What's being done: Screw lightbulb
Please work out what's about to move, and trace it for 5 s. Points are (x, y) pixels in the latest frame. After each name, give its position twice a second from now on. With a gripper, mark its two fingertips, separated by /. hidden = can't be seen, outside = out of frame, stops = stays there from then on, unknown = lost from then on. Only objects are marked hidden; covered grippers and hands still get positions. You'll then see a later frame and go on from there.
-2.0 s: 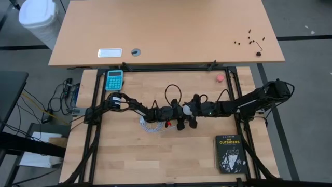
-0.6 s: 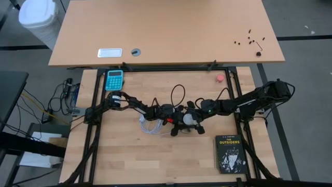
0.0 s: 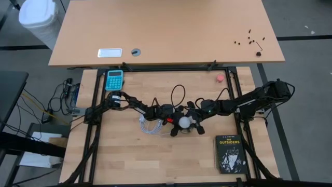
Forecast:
robot's right gripper: (183, 126)/(181, 119) (183, 125)/(181, 118) (185, 124)/(184, 118) (185, 123)/(184, 116) (188, 125)/(187, 115) (195, 126)/(195, 117) (199, 122)/(202, 115) (194, 127)/(199, 119) (194, 126)/(199, 119) (194, 124)/(200, 117) (193, 127)/(198, 119)

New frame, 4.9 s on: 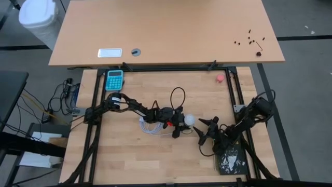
robot's right gripper: (193, 126)/(199, 119) (193, 127)/(197, 119) (192, 126)/(197, 117) (188, 128)/(192, 118) (187, 126)/(191, 117) (186, 126)/(189, 116) (187, 129)/(191, 119) (189, 127)/(193, 118) (194, 127)/(198, 118) (191, 129)/(195, 120) (188, 127)/(192, 118)

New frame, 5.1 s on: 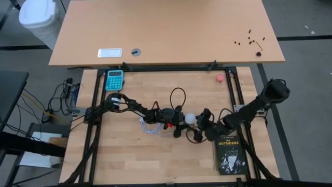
robot's right gripper: (188, 127)/(191, 117) (188, 129)/(192, 119) (188, 131)/(192, 121) (188, 135)/(191, 125) (191, 127)/(196, 118) (189, 132)/(192, 122) (190, 140)/(192, 130) (192, 141)/(193, 131) stops

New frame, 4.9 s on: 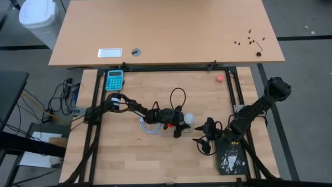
robot's right gripper: (192, 139)/(195, 129) (192, 139)/(195, 129) (194, 133)/(199, 124) (191, 127)/(196, 118) (188, 129)/(192, 119) (188, 132)/(192, 122) (189, 131)/(192, 121) (186, 127)/(188, 117) (184, 126)/(186, 115) (184, 124)/(185, 113) (183, 123)/(184, 114)

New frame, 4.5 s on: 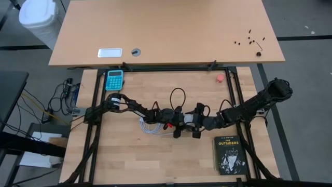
robot's left gripper: (190, 123)/(190, 129) (190, 123)/(190, 129) (190, 123)/(190, 129) (190, 119)/(191, 125) (188, 115)/(190, 120) (186, 111)/(189, 116) (187, 112)/(189, 118) (187, 114)/(190, 119) (189, 116)/(191, 122) stops
robot's right gripper: (184, 124)/(185, 113) (183, 123)/(184, 114) (183, 122)/(184, 114) (183, 121)/(186, 112) (179, 119)/(183, 111) (180, 117)/(184, 111) (179, 121)/(183, 112) (181, 122)/(185, 111) (181, 121)/(184, 110) (182, 122)/(184, 111) (185, 125)/(187, 114)

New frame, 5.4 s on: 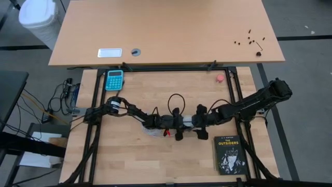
white light bulb: (188, 122) (188, 127) (188, 129) stops
white lamp socket: (186, 126) (186, 133) (186, 135) stops
robot's left gripper: (190, 121)/(191, 127) (191, 129)/(190, 135) (190, 132)/(189, 138) stops
robot's right gripper: (193, 131)/(193, 120) (197, 135)/(196, 123) (193, 135)/(191, 122) (189, 137)/(186, 125) (184, 137)/(181, 124) stops

